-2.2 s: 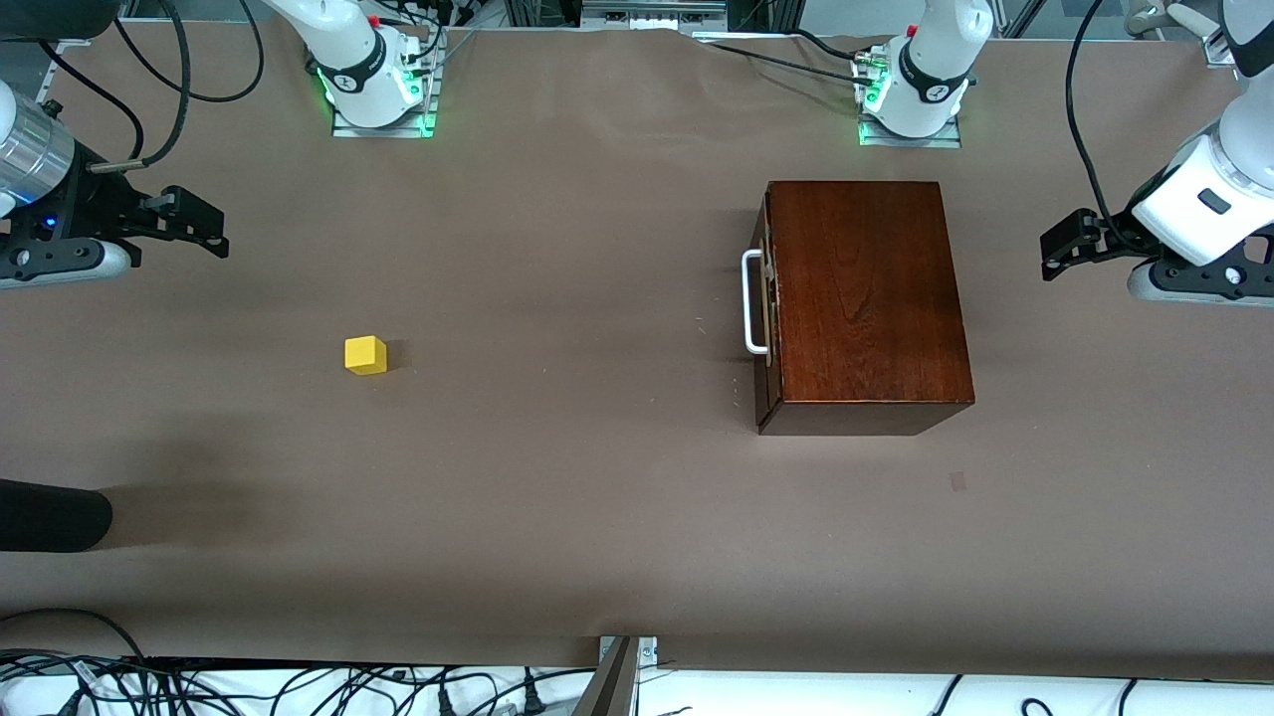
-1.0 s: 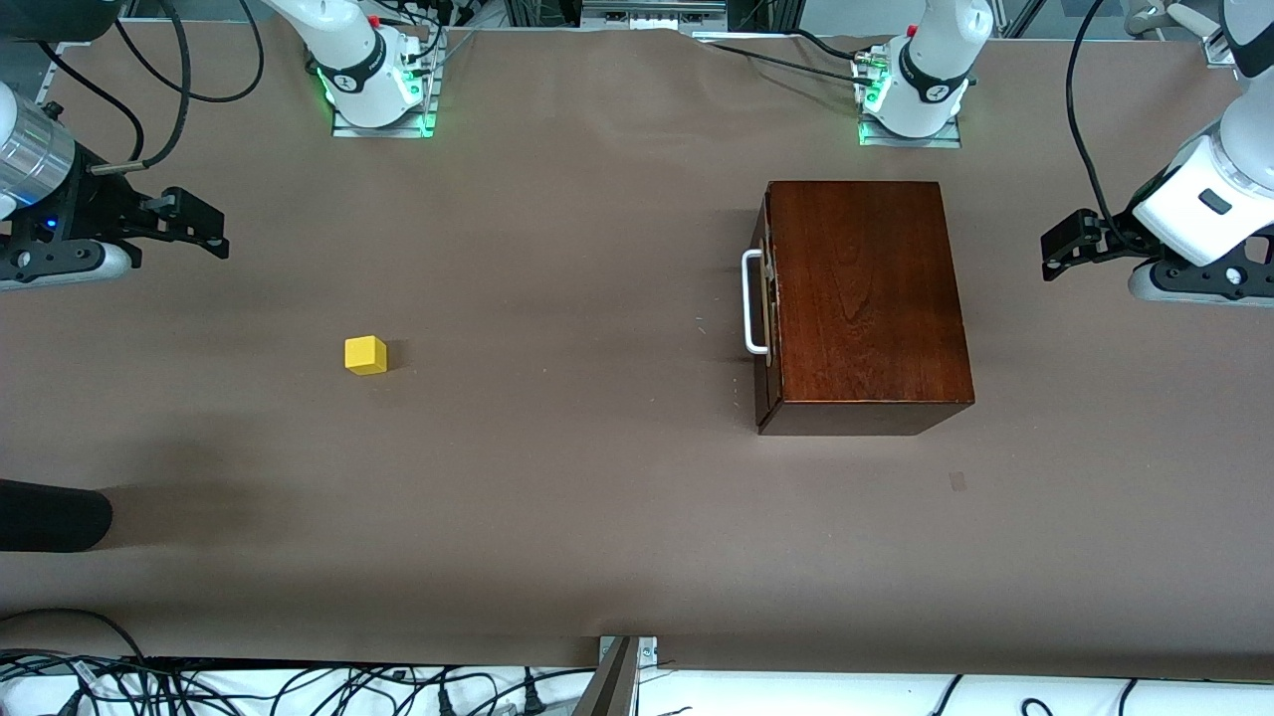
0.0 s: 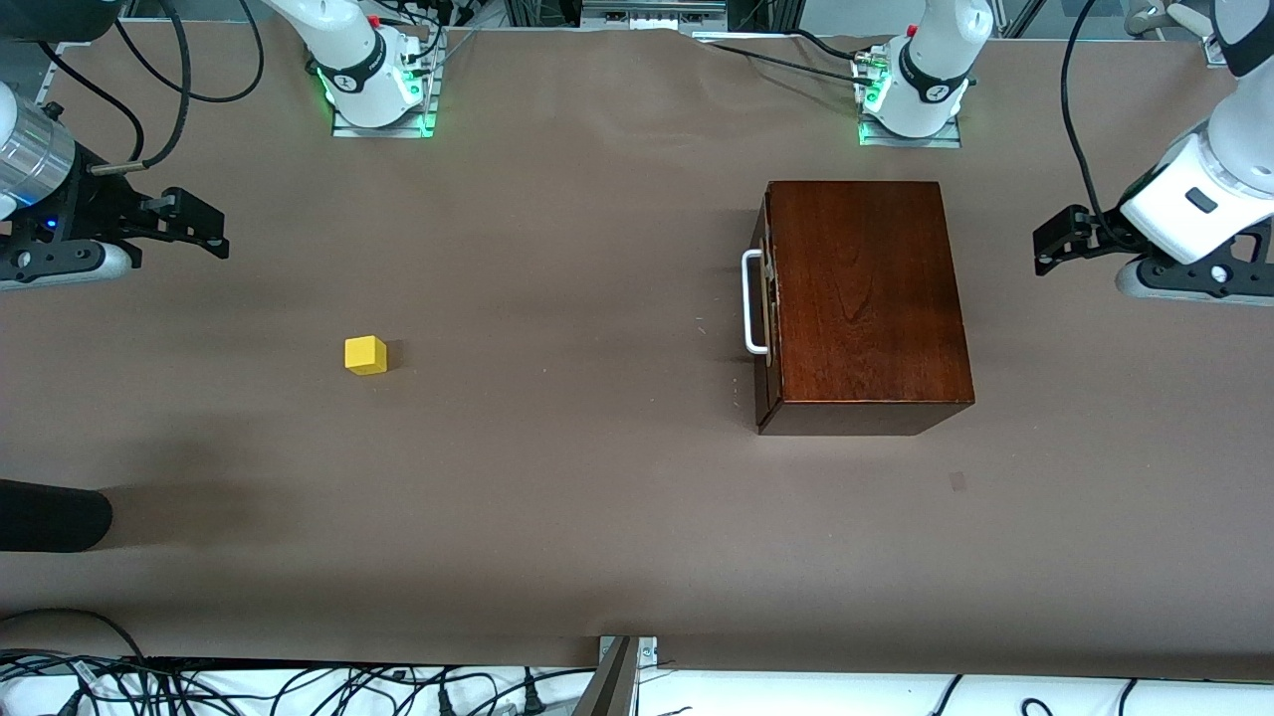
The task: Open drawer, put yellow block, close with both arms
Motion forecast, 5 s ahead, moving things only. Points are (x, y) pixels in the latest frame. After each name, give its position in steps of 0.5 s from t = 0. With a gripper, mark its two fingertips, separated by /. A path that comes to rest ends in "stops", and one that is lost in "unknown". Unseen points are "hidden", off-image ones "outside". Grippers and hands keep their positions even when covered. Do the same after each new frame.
wooden drawer with white handle: (844, 302) (844, 302) (844, 302) (844, 302) (844, 302) (844, 302) (844, 302) (843, 302) (835, 302) (818, 302) (803, 302)
robot's left gripper: (1040, 265)/(1125, 271) (984, 245)/(1066, 258) (858, 227)/(934, 238) (738, 223)/(807, 225) (708, 261)/(770, 264) (699, 272)/(757, 275) (703, 282)/(760, 284) (695, 285)/(749, 286) (683, 293)/(737, 292) (668, 295)/(722, 293) (650, 293)/(703, 292)
robot's right gripper: (142, 260)/(223, 251) (141, 260)/(222, 252) (141, 260)/(221, 252) (140, 260)/(221, 252) (140, 260)/(221, 252) (140, 260)/(221, 252) (140, 260)/(221, 252) (140, 260)/(221, 252) (140, 260)/(221, 252) (143, 282)/(223, 274) (140, 287)/(221, 279)

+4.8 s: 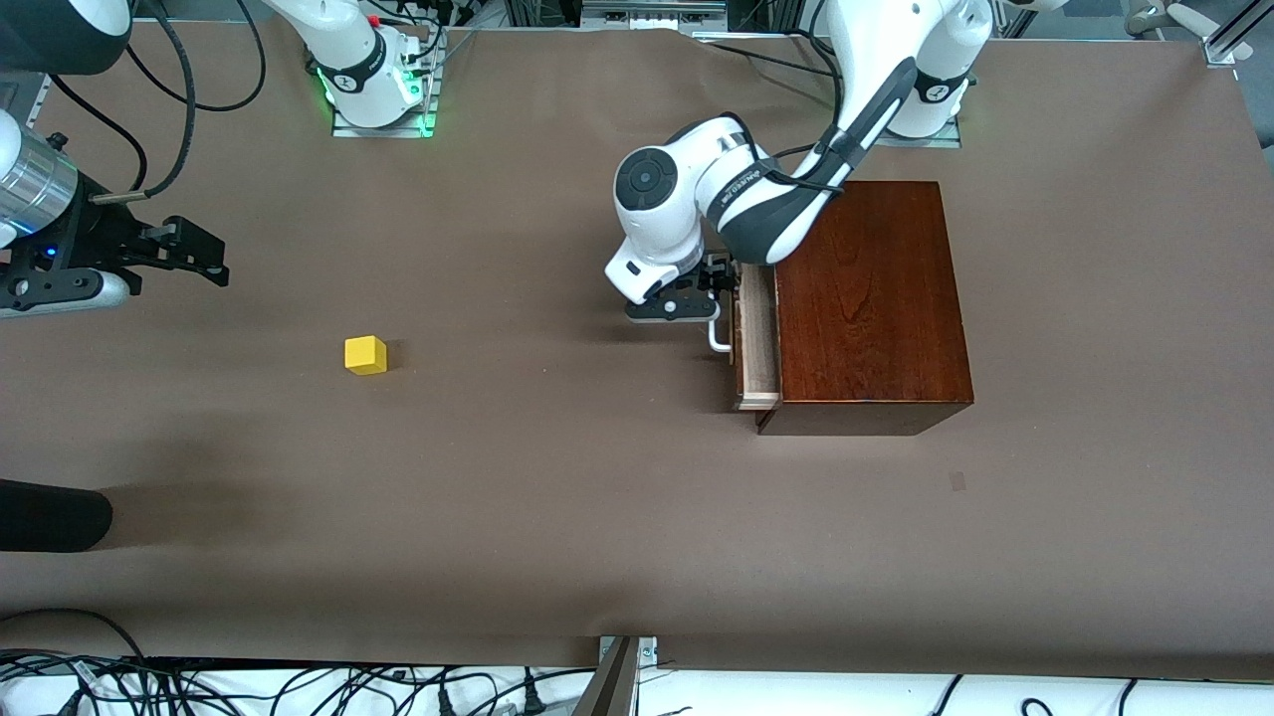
yellow block: (364, 354) (364, 354) (364, 354) (364, 354) (364, 354) (363, 355) (362, 355) (370, 354) (428, 343) (487, 332) (646, 265)
wooden drawer with white handle: (810, 302) (792, 302) (781, 302) (776, 302) (766, 302) (761, 302) stops
robot's left gripper: (658, 294)/(712, 292) (639, 291)/(693, 291) (628, 288)/(682, 288) (630, 286)/(683, 287) (624, 255)/(675, 259) (577, 232)/(633, 238) (640, 230)/(706, 226) (824, 277)/(899, 259) (966, 275)/(1051, 278) (1051, 272)/(1136, 274) (1048, 269)/(1133, 271)
robot's right gripper: (141, 287)/(222, 279) (144, 289)/(223, 280) (200, 317)/(270, 304) (260, 355)/(321, 344) (308, 368)/(362, 358) (323, 363)/(375, 354) (337, 362)/(379, 355) (346, 364)/(375, 359) (364, 365)/(397, 354) (468, 340)/(498, 318) (629, 284)/(645, 254)

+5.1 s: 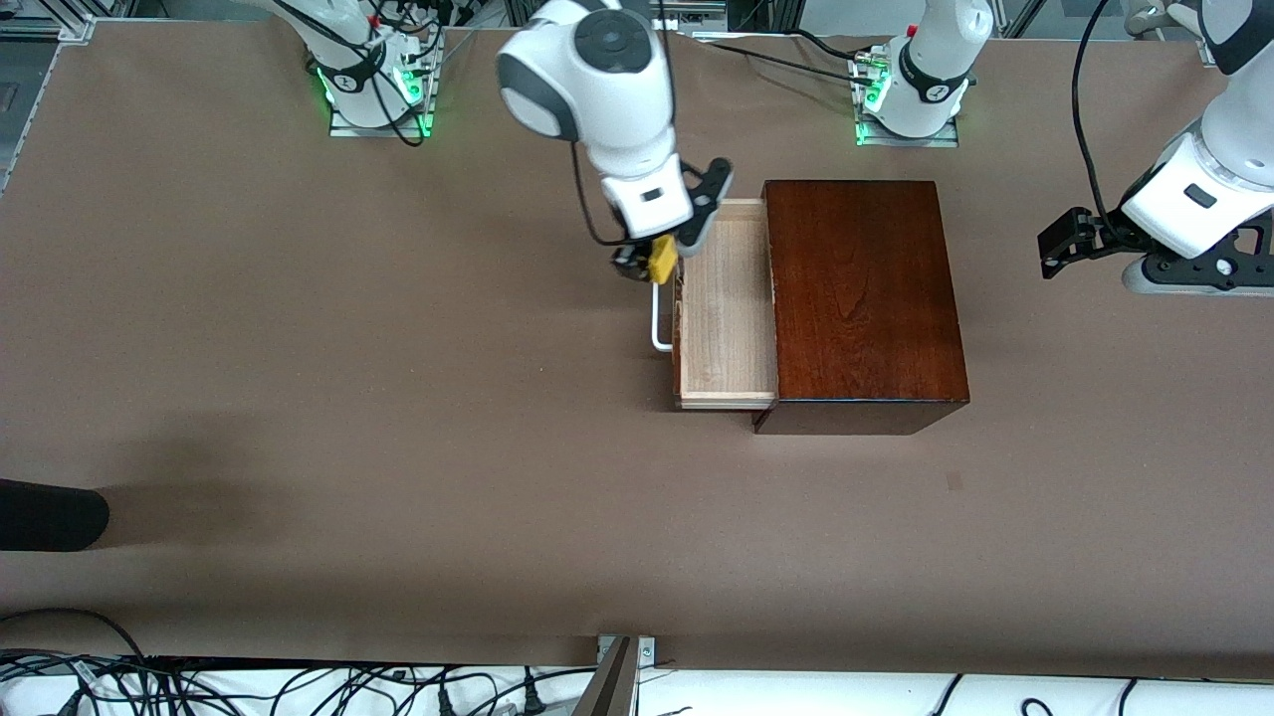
yellow block: (663, 259) (725, 240) (718, 251) (707, 259) stops
robot's left gripper: (1048, 269)/(1133, 271) (1047, 261)/(1131, 263) (1047, 259)/(1131, 261) (1045, 258)/(1129, 261) (1044, 258)/(1128, 261) (1043, 257)/(1128, 260) (1038, 256)/(1121, 259) (1003, 239)/(1084, 247) (880, 213)/(952, 237) (748, 191)/(804, 232) (671, 207)/(711, 258)
robot's right gripper: (643, 280)/(658, 250) (727, 257)/(731, 229) (714, 273)/(712, 246) (706, 278)/(705, 251) (706, 282)/(705, 254) (715, 291)/(714, 243) (651, 317)/(668, 263) (480, 354)/(531, 295) (298, 344)/(374, 293) (164, 274)/(247, 238) (144, 268)/(227, 245)

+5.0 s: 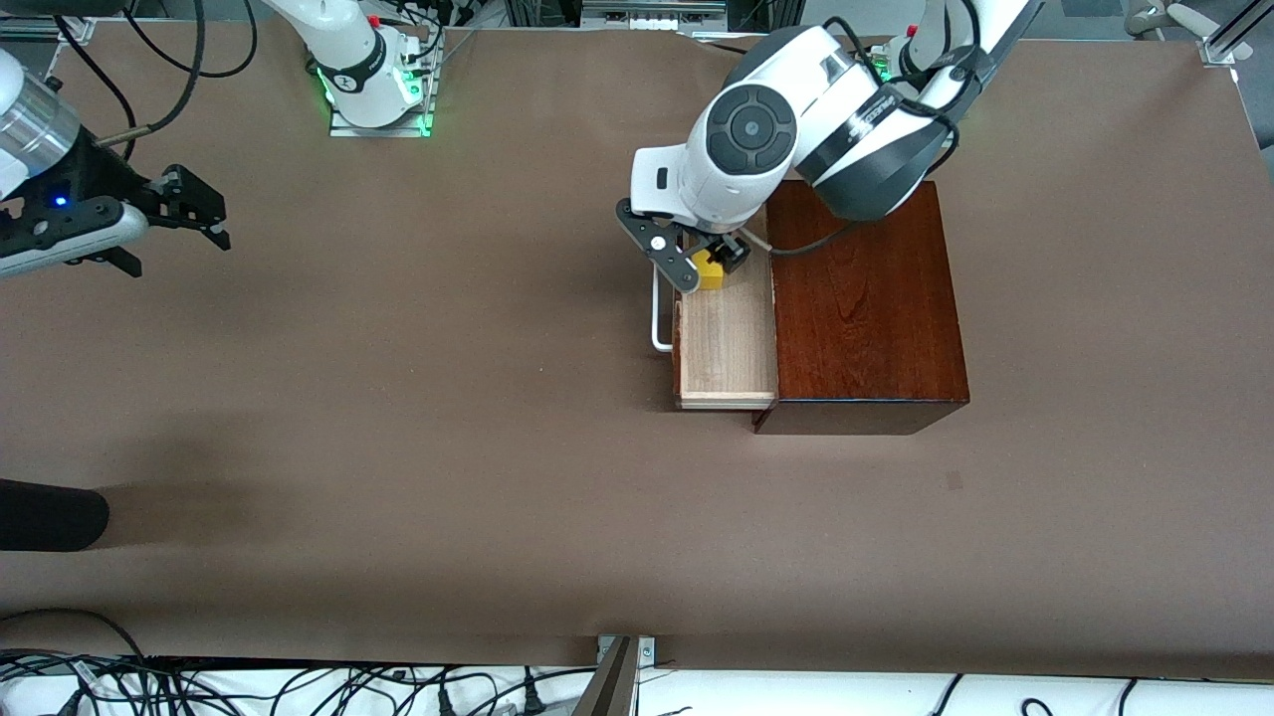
yellow block: (707, 266) (707, 266) (707, 266) (716, 267) (745, 268) hidden hidden hidden hidden hidden hidden
wooden drawer with white handle: (754, 302) (754, 302) (754, 302) (766, 302) (797, 302) (842, 302) stops
robot's left gripper: (672, 205)/(714, 255) (623, 238)/(634, 297) (629, 255)/(621, 308) (668, 252)/(660, 305) (698, 254)/(693, 308) (737, 259)/(737, 315) (744, 259)/(745, 316) (771, 262)/(781, 324) (903, 258)/(942, 326) (1002, 244)/(1063, 304) (1057, 230)/(1145, 247)
robot's right gripper: (143, 269)/(225, 245) (154, 256)/(237, 241) (126, 252)/(209, 241) (106, 252)/(191, 242) (118, 257)/(203, 246) (121, 241)/(204, 230) (128, 239)/(211, 227) stops

